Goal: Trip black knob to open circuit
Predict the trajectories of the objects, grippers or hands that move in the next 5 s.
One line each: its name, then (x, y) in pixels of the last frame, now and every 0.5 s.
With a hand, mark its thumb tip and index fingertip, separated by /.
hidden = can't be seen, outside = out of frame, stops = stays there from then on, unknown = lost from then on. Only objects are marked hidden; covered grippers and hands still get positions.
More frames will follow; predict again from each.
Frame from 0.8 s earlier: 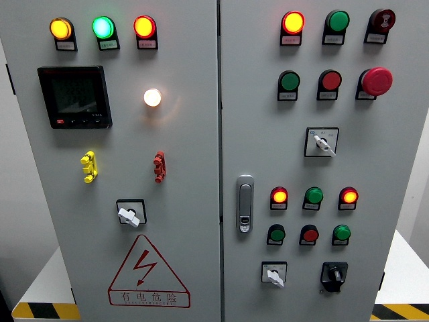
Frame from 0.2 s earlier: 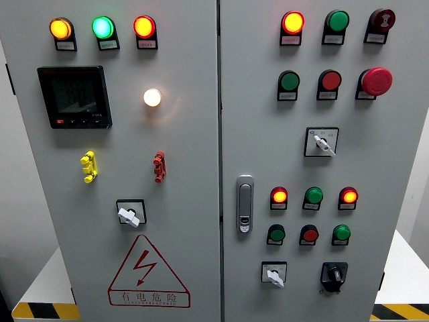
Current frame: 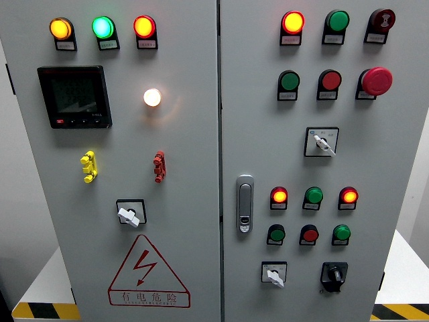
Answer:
right robot hand: outside outside outside outside outside outside (346, 321)/(353, 309) (345, 321)/(354, 300) (352, 317)/(361, 289) (353, 312)/(362, 284) (346, 312)/(354, 285)

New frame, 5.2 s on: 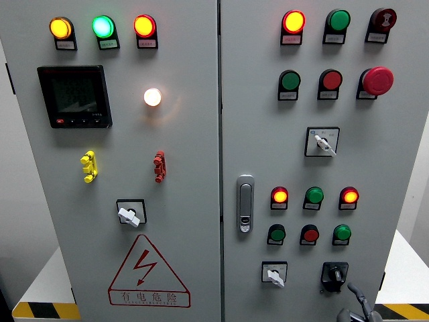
right robot hand: (343, 313)/(351, 286) (336, 315)/(342, 288) (333, 314)/(340, 288) (330, 314)/(338, 286) (326, 315)/(334, 287) (323, 315)/(332, 288) (325, 316)/(333, 289) (338, 316)/(345, 290) (357, 320)/(364, 299) (363, 321)/(372, 313) (355, 321)/(365, 313)

